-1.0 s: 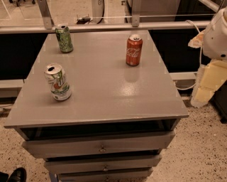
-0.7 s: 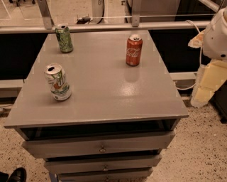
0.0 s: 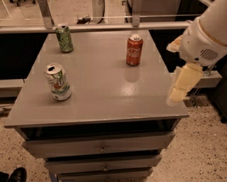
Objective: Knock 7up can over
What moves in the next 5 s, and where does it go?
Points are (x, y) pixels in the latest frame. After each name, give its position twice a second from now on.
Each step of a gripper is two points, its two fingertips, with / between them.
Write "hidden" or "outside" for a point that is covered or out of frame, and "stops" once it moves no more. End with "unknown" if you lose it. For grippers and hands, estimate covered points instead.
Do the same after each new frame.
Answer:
white and green 7up can: (58, 82) (58, 82) (58, 82) (58, 82) (58, 82) (58, 82) (58, 82) (58, 82) (58, 82) (61, 81) (75, 74)
robot gripper with yellow fingers: (171, 103)/(168, 48) (148, 103)/(150, 53) (126, 102)/(132, 57) (106, 101)/(116, 59) (92, 98)/(104, 57) (77, 95)/(90, 55) (59, 97)/(75, 58) (46, 100)/(63, 62) (39, 99)/(56, 65) (50, 88)/(60, 69) (66, 78)/(75, 61)

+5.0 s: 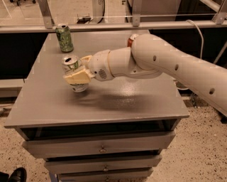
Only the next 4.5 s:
white and green 7up can: (75, 74) (88, 61) (97, 55) (101, 58) (100, 75) (95, 81) (91, 84) (88, 83) (87, 83) (87, 81)
robot gripper with yellow fingers: (66, 78)/(75, 61) (79, 66)/(86, 50) (90, 61)/(95, 46) (97, 66)/(98, 50) (98, 84)/(94, 68) (94, 92)/(88, 75) (94, 97)/(83, 74) (96, 100)/(80, 71) (95, 102)/(79, 71) (98, 99)/(85, 66)

